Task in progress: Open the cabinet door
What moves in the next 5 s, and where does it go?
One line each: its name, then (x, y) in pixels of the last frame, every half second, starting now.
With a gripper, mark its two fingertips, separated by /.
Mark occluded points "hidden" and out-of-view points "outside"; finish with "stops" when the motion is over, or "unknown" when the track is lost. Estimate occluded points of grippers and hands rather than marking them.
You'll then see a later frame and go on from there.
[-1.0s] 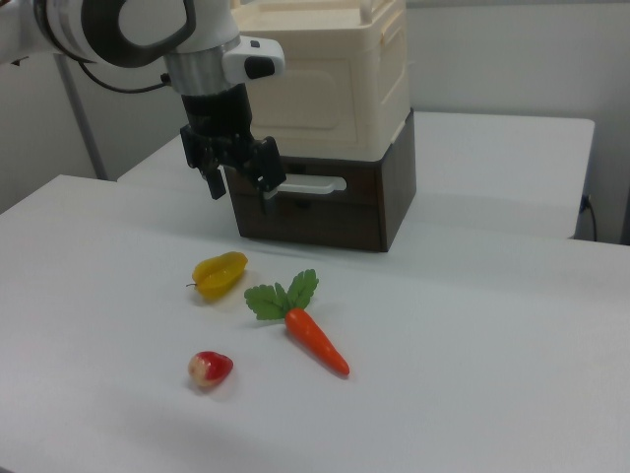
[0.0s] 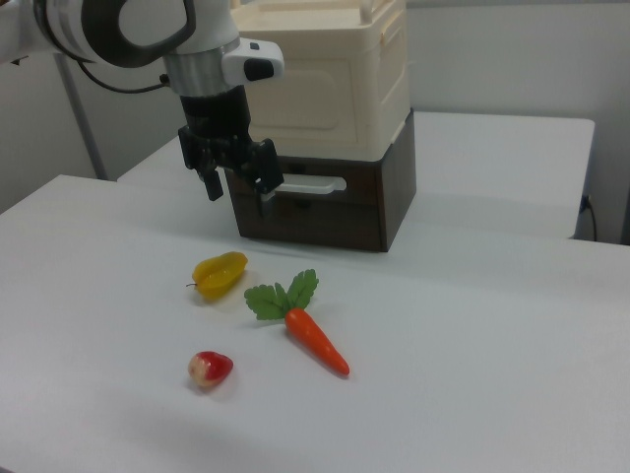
gripper: (265, 213)/(220, 198) (262, 212)/(216, 196) (263, 212)/(216, 196) (263, 212)/(216, 195) (264, 212)/(216, 195) (264, 211)/(215, 196) (258, 210)/(208, 194) (281, 186)/(231, 172) (267, 145)/(222, 136) (221, 110)/(179, 104) (235, 101)/(194, 96)

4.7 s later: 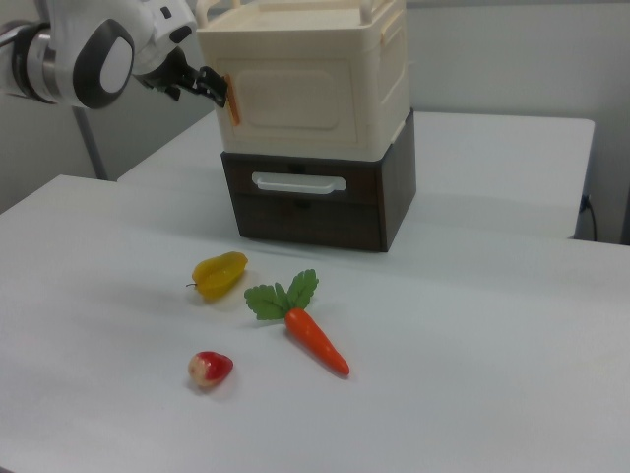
cream cabinet door with orange handle: (287, 102) (287, 102) (287, 102) (287, 102) (287, 101) (287, 101) (287, 101) (287, 101) (284, 104) (289, 109) (296, 116)
gripper: (223, 101)/(181, 96) (240, 103)/(201, 98) (249, 110)/(211, 105) (251, 107)/(218, 102) (241, 106)/(223, 104) (243, 105)/(225, 102) (236, 104)/(230, 103) (236, 104)/(230, 104) (231, 109)/(225, 108) (225, 120)/(219, 119) (258, 177)/(236, 169)

